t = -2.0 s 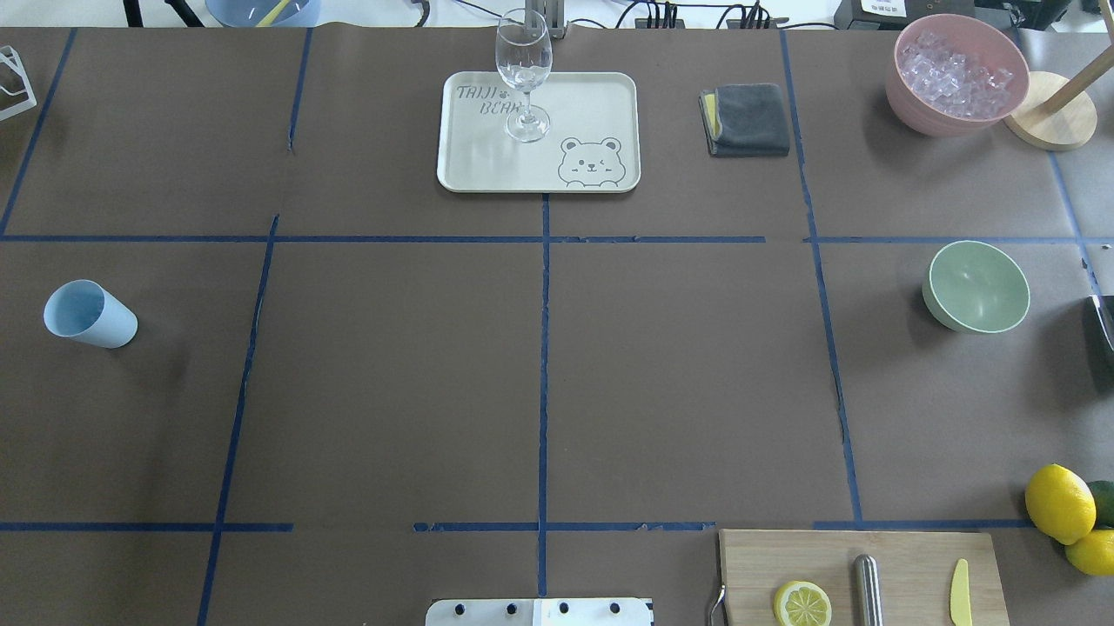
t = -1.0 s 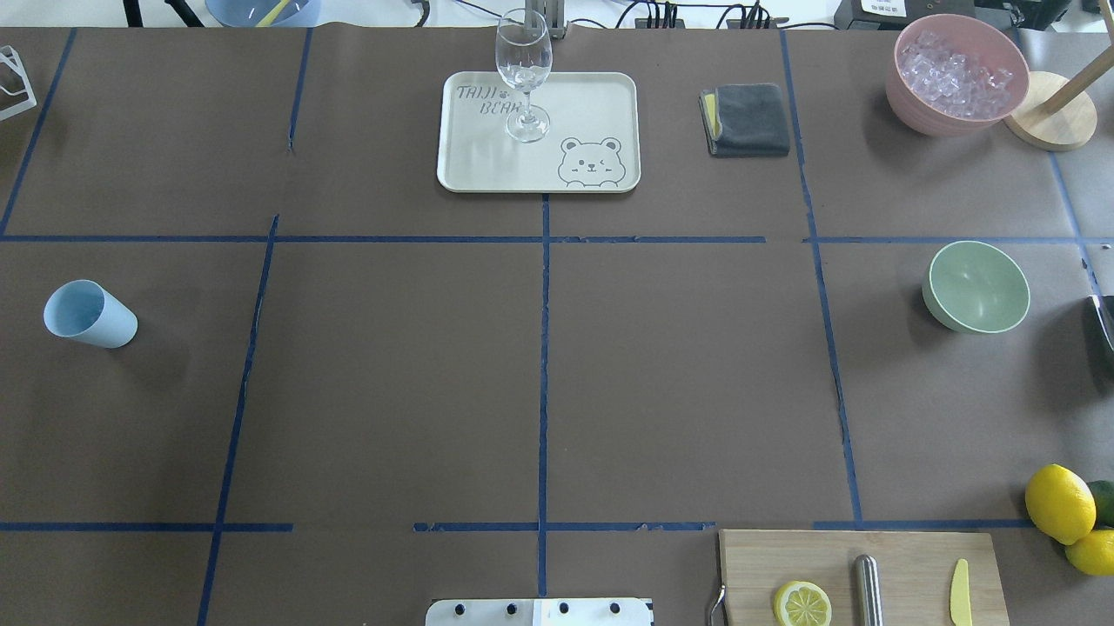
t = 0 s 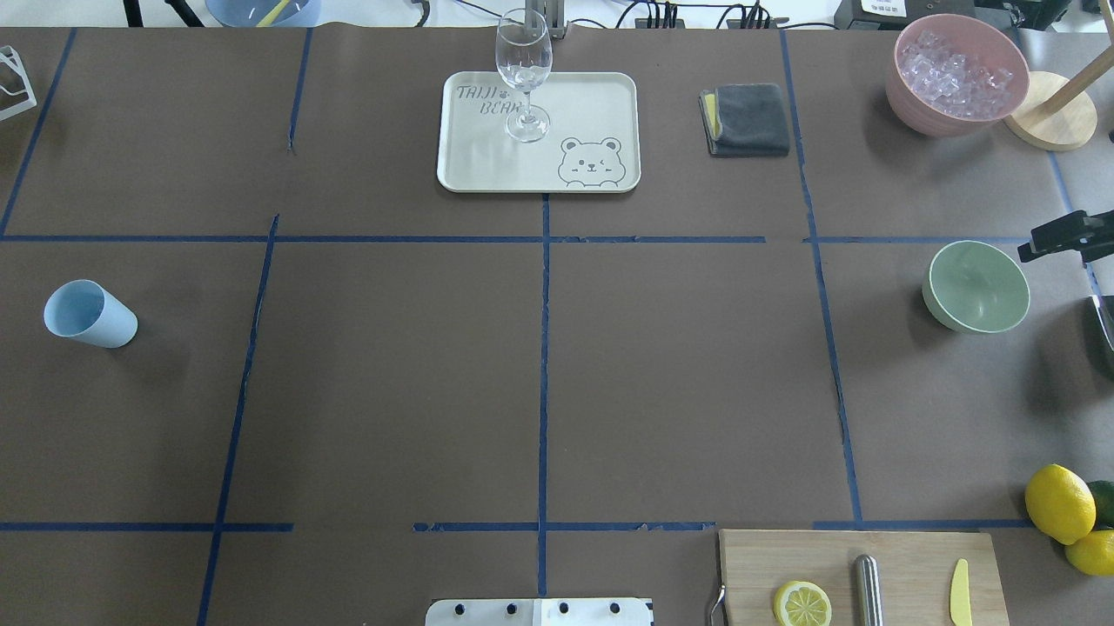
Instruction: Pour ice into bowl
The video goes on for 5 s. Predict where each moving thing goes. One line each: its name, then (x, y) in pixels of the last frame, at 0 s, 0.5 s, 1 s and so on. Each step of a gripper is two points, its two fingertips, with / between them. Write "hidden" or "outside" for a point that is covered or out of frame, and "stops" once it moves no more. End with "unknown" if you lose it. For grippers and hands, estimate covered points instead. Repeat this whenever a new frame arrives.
green bowl: (977, 287) (977, 287) (977, 287) (940, 267) (903, 246) (810, 220) (699, 212) (626, 237) (541, 275) (493, 311) (450, 335)
robot's left gripper: outside outside outside outside outside outside outside/(12, 304) (1, 350)/(73, 349) (16, 358)/(86, 353) (46, 336)/(114, 331) (70, 329)/(137, 324)
robot's right gripper: (1021, 255)/(1079, 255) (984, 275)/(1040, 274) (981, 287)/(1031, 285) (990, 292)/(995, 292) (944, 267)/(947, 267) (847, 235)/(851, 236) (724, 233)/(728, 234) (635, 273)/(639, 274) (577, 299)/(581, 300) (543, 326)/(546, 327) (506, 346)/(509, 346)

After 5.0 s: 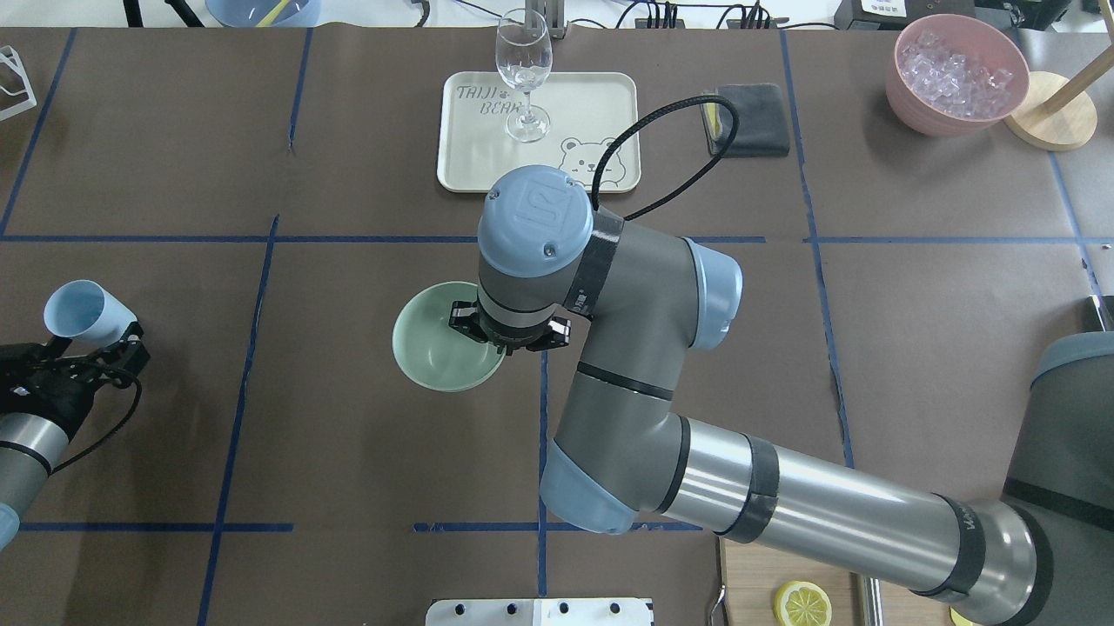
green bowl: (447, 336) (411, 340) (393, 355) (390, 368) (390, 364) stops
light blue cup: (91, 313) (90, 313) (88, 310) (78, 299) (45, 257) (44, 248) (81, 234) (151, 244) (221, 267) (267, 287) (272, 302)
robot's left gripper: (70, 329)/(137, 324) (64, 323)/(131, 317) (66, 311)/(132, 304) (72, 300)/(124, 294) (28, 247)/(85, 250) (27, 239)/(84, 243) (79, 224)/(135, 232) (124, 206)/(183, 220) (202, 244)/(259, 264) (237, 265)/(290, 291) (250, 266)/(287, 297)
robot's right gripper: (503, 346)/(507, 347) (455, 350)/(459, 351) (445, 365)/(449, 366) (444, 377)/(448, 378) (441, 369)/(445, 369) (420, 355)/(442, 359) (434, 316)/(502, 332) (536, 312)/(603, 329) (584, 319)/(650, 331) (591, 315)/(657, 326) (590, 314)/(657, 325)

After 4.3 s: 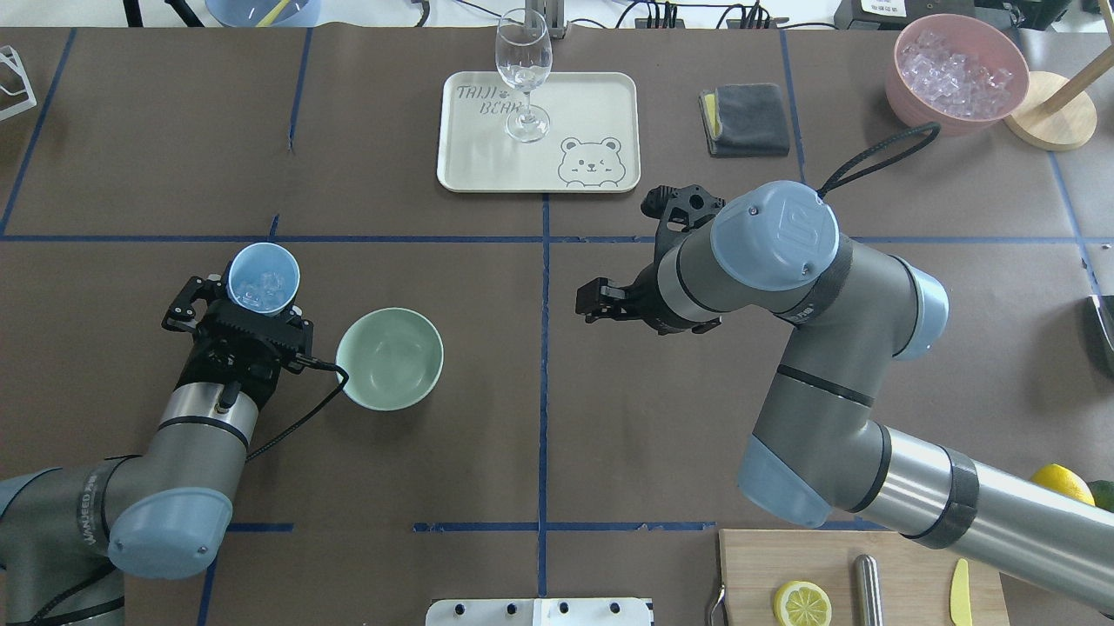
light blue cup: (265, 282) (270, 296) (276, 311) (281, 323) (291, 317) (294, 315) (300, 313) (307, 312) (285, 306) (256, 299) (228, 292)
clear ice cubes: (265, 283) hidden hidden hidden (393, 363) stops
robot's left gripper: (235, 266)/(289, 289) (240, 261)/(284, 290) (263, 276)/(288, 308) (276, 284)/(282, 313) (297, 279)/(289, 306) (300, 279)/(287, 304) (299, 269)/(290, 296) (311, 272)/(305, 308) (296, 258)/(307, 300) (246, 258)/(281, 300) (170, 268)/(215, 307)
robot's right gripper: (590, 316)/(656, 326) (591, 315)/(657, 325) (590, 314)/(657, 325) (590, 314)/(656, 325) (588, 313)/(655, 325) (586, 313)/(653, 326) (584, 314)/(651, 327) (580, 317)/(647, 329) (569, 315)/(636, 327) (538, 310)/(606, 324) (490, 317)/(559, 332)

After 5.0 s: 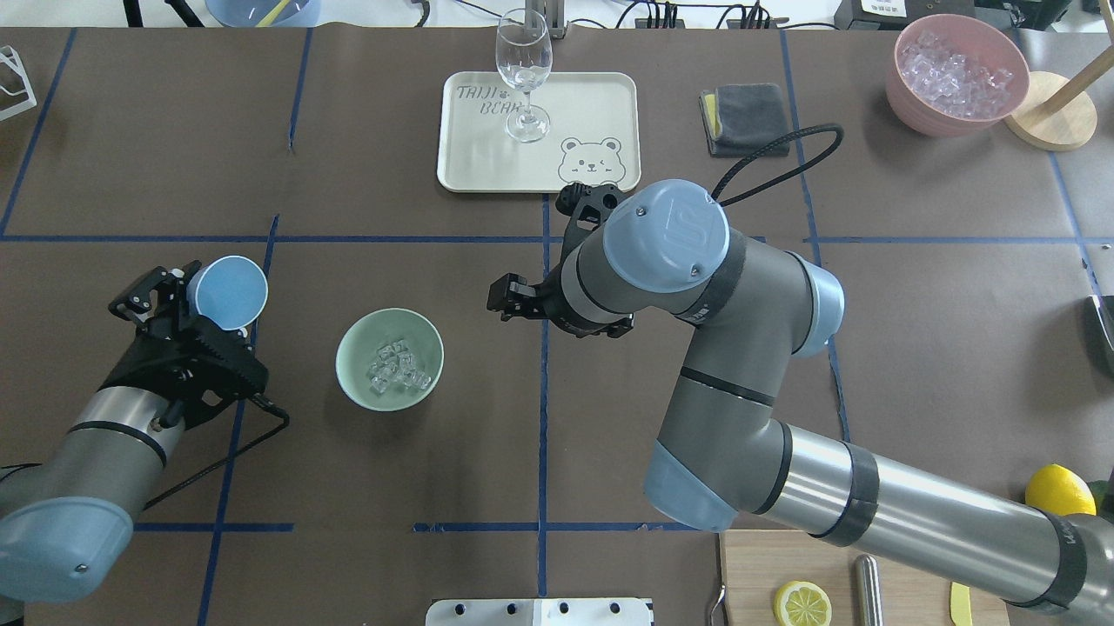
green bowl: (388, 358) (388, 358) (388, 358) (387, 356) (377, 336) (450, 317) (560, 298) (652, 288) (717, 291) (781, 293) (836, 311)
light blue cup: (226, 292) (163, 288) (99, 284) (43, 281) (37, 294) (45, 296) (59, 294) (70, 294) (74, 300) (79, 305) (81, 307)
clear ice cubes: (397, 367) (397, 367) (397, 367) (396, 365) (386, 349) (456, 332) (561, 315) (650, 305) (712, 308) (775, 311) (826, 326)
robot's left gripper: (164, 267)/(210, 306) (66, 258)/(123, 292) (33, 256)/(95, 286) (24, 262)/(87, 288) (17, 285)/(78, 302) (28, 291)/(85, 297) (56, 292)/(107, 289) (64, 290)/(115, 287) (61, 296)/(115, 293) (56, 302)/(125, 298) (21, 296)/(97, 296)
robot's right gripper: (487, 318)/(556, 333) (430, 334)/(499, 348) (403, 357)/(468, 367) (425, 369)/(450, 372) (425, 358)/(429, 359) (484, 309)/(488, 310) (612, 285)/(615, 285) (714, 293)/(718, 293) (771, 290)/(774, 289) (826, 287)/(830, 286) (884, 303)/(887, 303)

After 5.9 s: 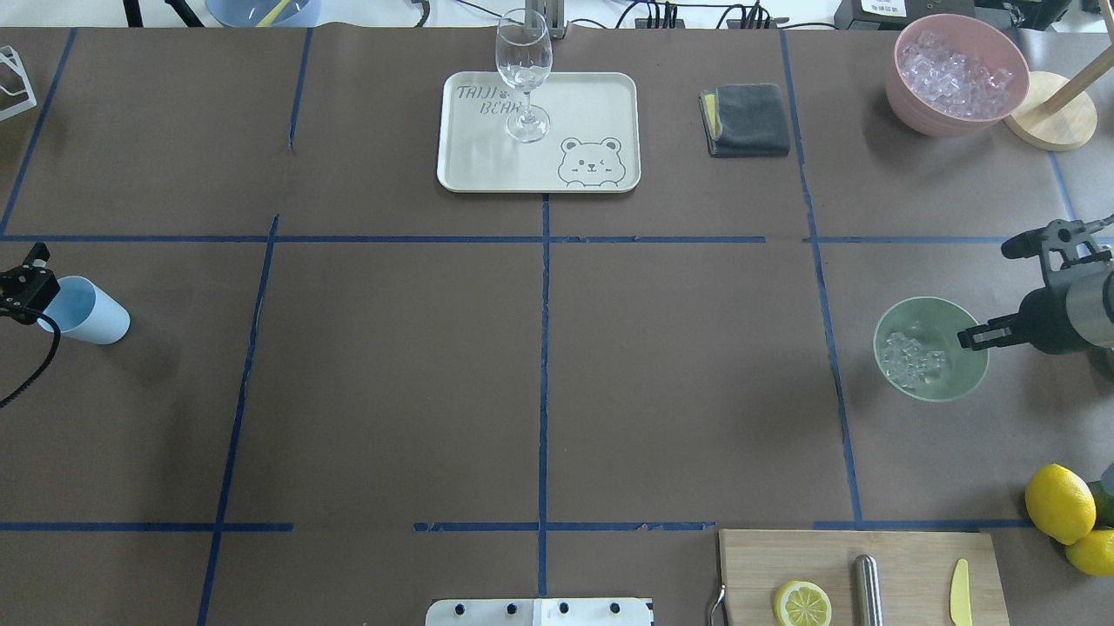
green bowl: (930, 348) (971, 343) (1001, 339) stops
clear ice cubes: (912, 358) (954, 353) (985, 349) stops
robot's left gripper: outside/(43, 243) outside/(51, 247) outside/(53, 252) outside/(10, 238) outside outside outside outside outside stops
robot's right gripper: (983, 338)/(985, 337) (1026, 329)/(1037, 326) (1034, 319)/(1087, 309) outside outside outside outside outside stops

